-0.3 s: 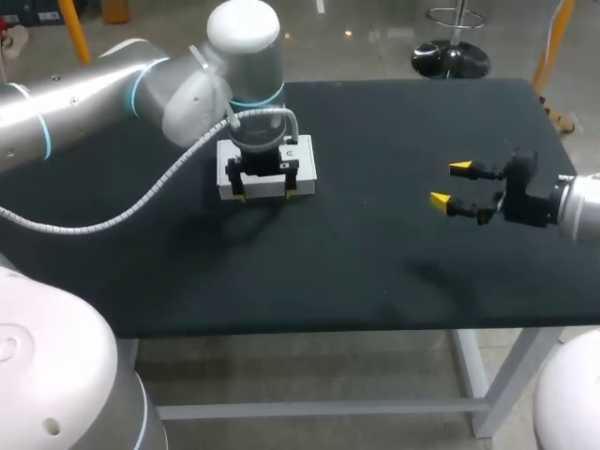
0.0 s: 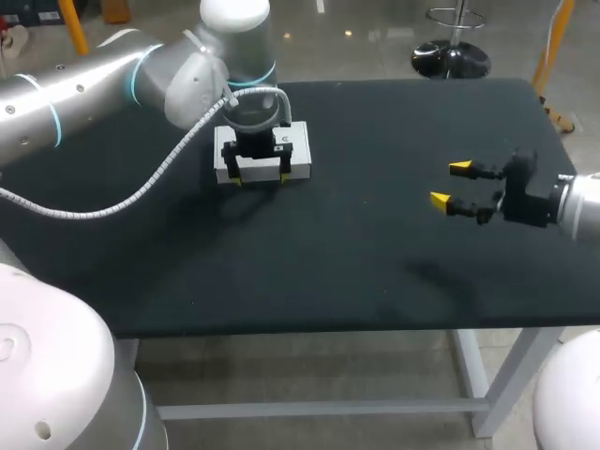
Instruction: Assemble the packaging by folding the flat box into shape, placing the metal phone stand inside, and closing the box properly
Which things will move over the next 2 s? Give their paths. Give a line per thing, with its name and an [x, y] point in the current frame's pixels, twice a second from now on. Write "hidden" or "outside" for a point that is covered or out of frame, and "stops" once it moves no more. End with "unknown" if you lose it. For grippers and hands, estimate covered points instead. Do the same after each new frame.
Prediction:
white cardboard box: [262, 152] [261, 131] [258, 120] stops
robot's left gripper: [260, 177] [258, 154] [254, 142] [248, 144] [225, 158]

